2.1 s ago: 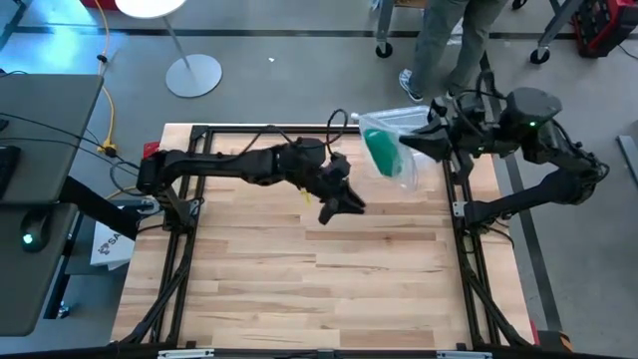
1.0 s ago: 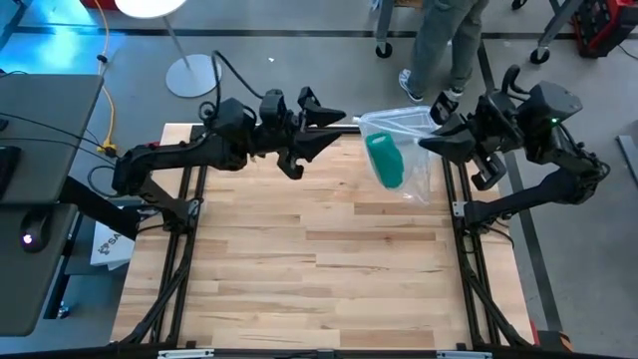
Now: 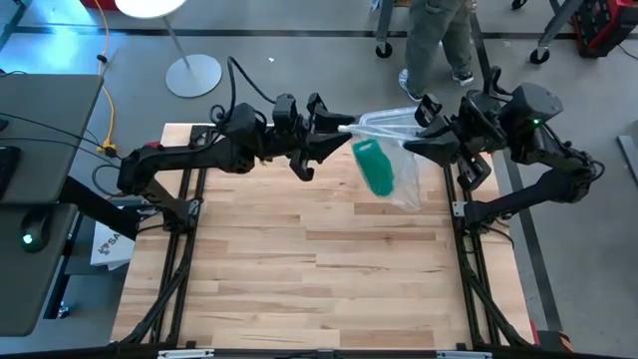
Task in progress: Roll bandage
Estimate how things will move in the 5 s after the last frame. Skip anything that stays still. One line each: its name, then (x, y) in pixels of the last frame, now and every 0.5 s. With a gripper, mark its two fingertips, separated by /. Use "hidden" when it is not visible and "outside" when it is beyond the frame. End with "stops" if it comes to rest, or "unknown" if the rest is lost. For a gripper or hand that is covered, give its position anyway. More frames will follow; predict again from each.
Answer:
green bandage roll: (373, 167) (362, 165) (345, 171) (329, 177) (324, 179) (334, 174) stops
clear zip bag: (385, 165) (377, 162) (359, 168) (341, 175) (334, 178) (341, 175) stops
robot's left gripper: (355, 119)/(353, 134) (349, 132)/(348, 133) (334, 141)/(334, 141) (322, 159)/(322, 159) (321, 163)/(321, 163) (319, 159)/(319, 170) (319, 137)/(319, 146) (329, 148)/(329, 148) (324, 134)/(324, 140) (337, 139)/(337, 145) (329, 150)/(329, 153)
robot's right gripper: (403, 144)/(403, 144) (399, 144)/(399, 144) (383, 151)/(384, 149) (344, 160)/(344, 141) (320, 169)/(320, 163) (332, 157)/(332, 157) (336, 155)/(336, 155) (336, 155)/(336, 155) (336, 155)/(336, 155) (334, 159)/(334, 159) (334, 160)/(334, 160)

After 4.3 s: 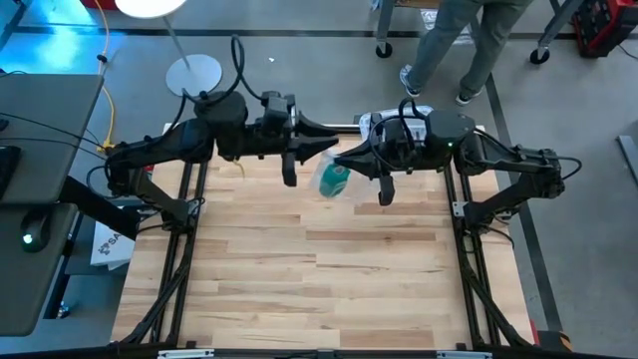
robot's left gripper: (336, 133)/(337, 141) (331, 151)/(331, 155) (320, 143)/(320, 146) (323, 131)/(323, 136) (324, 153)/(325, 155) (324, 138)/(323, 150) (335, 146)/(335, 155) (335, 154)/(335, 157) (331, 153)/(330, 165) (327, 134)/(327, 143) (331, 147)/(331, 149)
robot's right gripper: (334, 159)/(334, 159) (334, 160)/(334, 160) (334, 159)/(334, 159) (334, 159)/(334, 159) (338, 156)/(338, 156) (338, 158)/(338, 158) (338, 158)/(338, 158) (338, 156)/(338, 156) (343, 150)/(343, 150) stops

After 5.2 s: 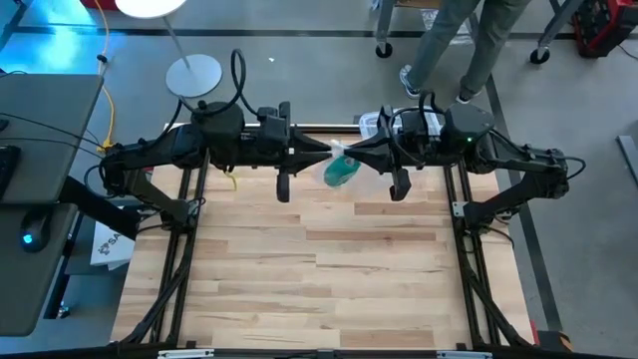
green bandage roll: (342, 170) (341, 174) (332, 176) (313, 176) (307, 187) (306, 193) (308, 198) (309, 198) (308, 205) (304, 200) (305, 197)
clear zip bag: (348, 170) (346, 173) (340, 174) (327, 176) (320, 186) (319, 191) (320, 194) (320, 193) (319, 199) (317, 196) (317, 192)
robot's left gripper: (330, 150)/(331, 155) (338, 149)/(338, 159) (340, 154)/(340, 155) (324, 162)/(324, 162) (319, 173)/(319, 173) (319, 175)/(319, 175) (317, 178)/(317, 178) stops
robot's right gripper: (343, 151)/(343, 151) (343, 151)/(343, 151) (343, 152)/(343, 152) (341, 159)/(342, 149) (319, 164)/(320, 152) (317, 170)/(317, 170) (320, 161)/(320, 161) (313, 170)/(313, 170) (313, 174)/(313, 174) (316, 175)/(316, 175) (334, 173)/(334, 169)

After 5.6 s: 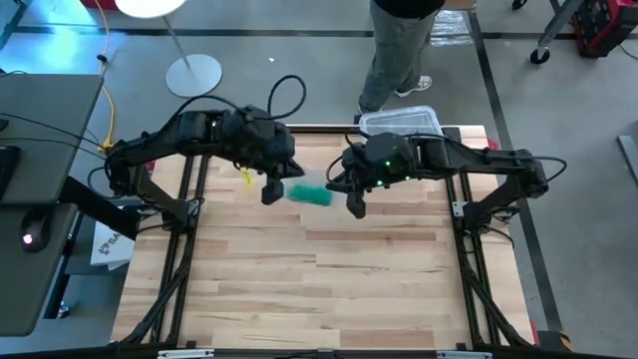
green bandage roll: (309, 194) (319, 204) (328, 213) (334, 218) stops
clear zip bag: (313, 189) (320, 203) (326, 217) (330, 225) stops
clear plastic box with black handle: (403, 140) (403, 140) (403, 140) (403, 140) (403, 143) (402, 145) (388, 157) (383, 162) (385, 165) (386, 170) (387, 178)
robot's left gripper: (303, 173)/(303, 174) (270, 160)/(271, 168) (262, 153)/(264, 161) (272, 150)/(273, 157) (303, 139)/(305, 147) (318, 124)/(321, 130) (314, 125)/(315, 132) (339, 130)/(341, 134) (347, 140)/(350, 143) (345, 137)/(348, 141) (330, 132)/(333, 137)
robot's right gripper: (325, 187)/(325, 186) (334, 196)/(334, 196) (328, 233)/(329, 232) (348, 210)/(351, 198) (400, 140)/(404, 133) (404, 147)/(407, 142) (384, 167)/(386, 164) (379, 167)/(381, 161) (380, 168)/(381, 164) (385, 179)/(386, 171) (384, 188)/(384, 180)

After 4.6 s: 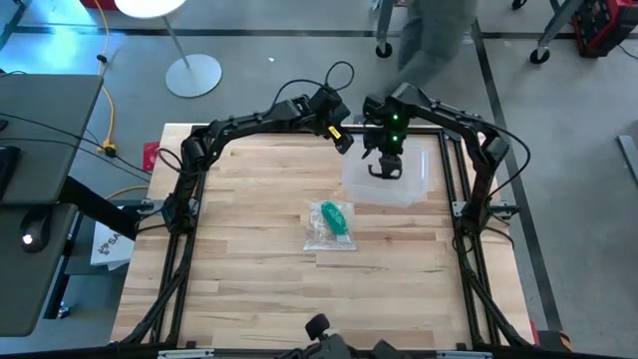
green bandage roll: (334, 218) (333, 221) (333, 222) (333, 222) (330, 226) (325, 233) (321, 236) (320, 236) (320, 236) (318, 239) (316, 241)
clear zip bag: (330, 225) (326, 228) (325, 229) (325, 229) (321, 232) (315, 237) (311, 241) (310, 241) (310, 241) (309, 244) (308, 246)
clear plastic box with black handle: (386, 172) (387, 179) (388, 182) (388, 182) (384, 186) (378, 194) (374, 198) (371, 197) (374, 199) (377, 205) (385, 222)
robot's left gripper: (343, 136)/(347, 140) (327, 131)/(330, 136) (313, 116)/(316, 121) (302, 122)/(304, 128) (303, 122)/(306, 127) (304, 121)/(307, 126) (304, 121)/(306, 127) (299, 136)/(301, 142) (307, 183)/(308, 190) (343, 233)/(348, 237) (341, 231)/(346, 235)
robot's right gripper: (385, 181)/(385, 173) (385, 190)/(385, 181) (388, 188)/(389, 177) (391, 193)/(392, 186) (385, 195)/(385, 189) (376, 197)/(376, 196) (375, 211)/(375, 209) (369, 209)/(369, 201) (376, 213)/(375, 204) (376, 221)/(373, 214) (376, 217)/(374, 218)

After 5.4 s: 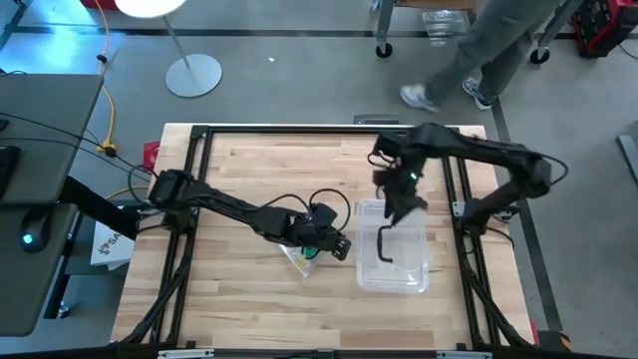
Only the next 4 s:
clear plastic box with black handle: (393, 246) (393, 246) (386, 245) (376, 238) (377, 233) (380, 232) (377, 228) stops
robot's right gripper: (390, 224)/(385, 220) (393, 246)/(381, 237) (378, 244)/(368, 236) (364, 235)/(357, 224) (367, 224)/(367, 211) (385, 246)/(377, 233) (369, 232)/(361, 225) (368, 224)/(361, 215) (364, 230)/(357, 222)

